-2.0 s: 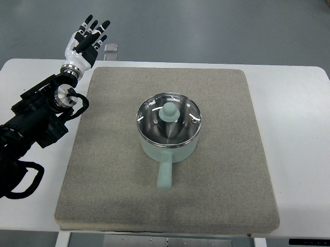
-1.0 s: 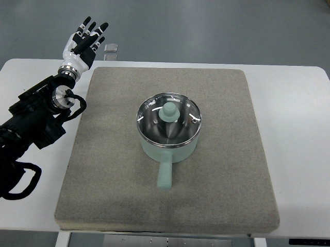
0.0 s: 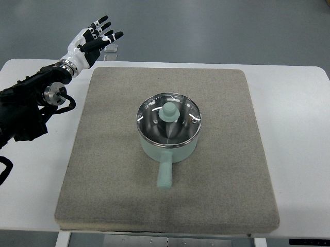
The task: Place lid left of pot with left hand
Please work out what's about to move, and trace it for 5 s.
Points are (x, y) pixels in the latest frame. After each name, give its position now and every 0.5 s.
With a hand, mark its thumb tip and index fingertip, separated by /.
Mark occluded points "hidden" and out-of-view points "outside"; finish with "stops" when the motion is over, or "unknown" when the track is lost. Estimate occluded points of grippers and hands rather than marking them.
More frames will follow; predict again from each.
black and white robot hand: (122, 33)/(107, 16) (142, 49)/(141, 11) (142, 79)/(166, 34) (140, 97)/(178, 60) (145, 111)/(190, 85) (146, 115)/(195, 98) (141, 115)/(190, 104) (142, 116)/(191, 107) (147, 115)/(195, 106) (151, 115)/(191, 109) (156, 114)/(185, 111)

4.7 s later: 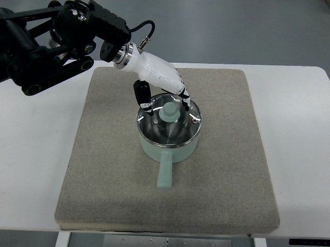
glass lid with mint green knob: (169, 119) (169, 119) (169, 119) (169, 117) (169, 116) (170, 111) (160, 97) (132, 80) (112, 78) (110, 85) (108, 91)
black and white robot hand: (152, 115)/(187, 111) (158, 113)/(183, 112) (161, 111)/(180, 111) (161, 109)/(179, 110) (161, 107)/(177, 108) (163, 102)/(178, 103) (153, 89)/(168, 88) (124, 73)/(138, 70) (104, 72)/(117, 68) (103, 79)/(115, 74) (102, 87)/(113, 81)

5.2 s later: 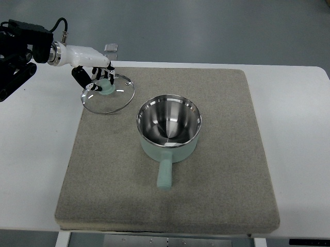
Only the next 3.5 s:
glass lid with mint green knob: (108, 94) (116, 99) (119, 98) stops
black and white robot hand: (101, 90)/(112, 84) (110, 95)/(121, 89) (111, 95)/(126, 85) (107, 85)/(120, 72) (97, 64)/(101, 46) (87, 43)/(83, 21) (83, 27)/(72, 4) (105, 42)/(94, 22)

